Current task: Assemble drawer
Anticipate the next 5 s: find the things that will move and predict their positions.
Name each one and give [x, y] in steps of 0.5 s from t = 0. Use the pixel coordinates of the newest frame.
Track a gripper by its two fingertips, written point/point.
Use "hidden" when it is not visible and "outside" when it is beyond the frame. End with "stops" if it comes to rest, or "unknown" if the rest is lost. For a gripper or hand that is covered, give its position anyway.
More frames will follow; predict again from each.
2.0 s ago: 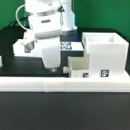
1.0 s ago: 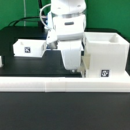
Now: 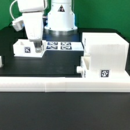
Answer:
white drawer with knob: [30, 48] [30, 48] [30, 48] [30, 48] [30, 48] [30, 48] [30, 48] [30, 48] [31, 48] [34, 48] [38, 47]
gripper: [38, 52]/[38, 46] [39, 51]/[40, 46] [30, 47]/[39, 43] [26, 43]/[40, 41] [27, 43]/[45, 42] [33, 47]/[50, 46] [37, 49]/[53, 48] [41, 49]/[51, 49] [44, 49]/[45, 49] [44, 49]/[45, 49] [49, 46]/[50, 46]

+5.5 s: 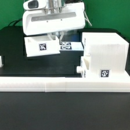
white drawer with knob: [42, 46] [48, 49] [54, 52] [60, 53] [69, 55] [70, 56] [73, 56] [74, 56] [76, 56] [77, 56] [78, 56]
gripper: [55, 45]/[56, 45] [56, 48]/[57, 47] [59, 49]/[60, 49] [59, 50]/[59, 50] [61, 52]/[61, 52] [63, 53]/[63, 52] [64, 53]/[64, 53] [68, 53]/[68, 53] [69, 53]/[69, 53] [69, 51]/[69, 46] [55, 39]/[55, 32]

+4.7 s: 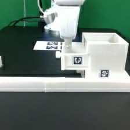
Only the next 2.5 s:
white drawer with knob: [78, 56] [78, 56] [78, 56] [80, 56] [93, 56] [101, 56]
gripper: [67, 45]/[67, 39] [44, 37]/[46, 30] [42, 48]/[41, 40] [57, 57]/[57, 47] [75, 58]/[74, 48] [60, 56]/[60, 45]

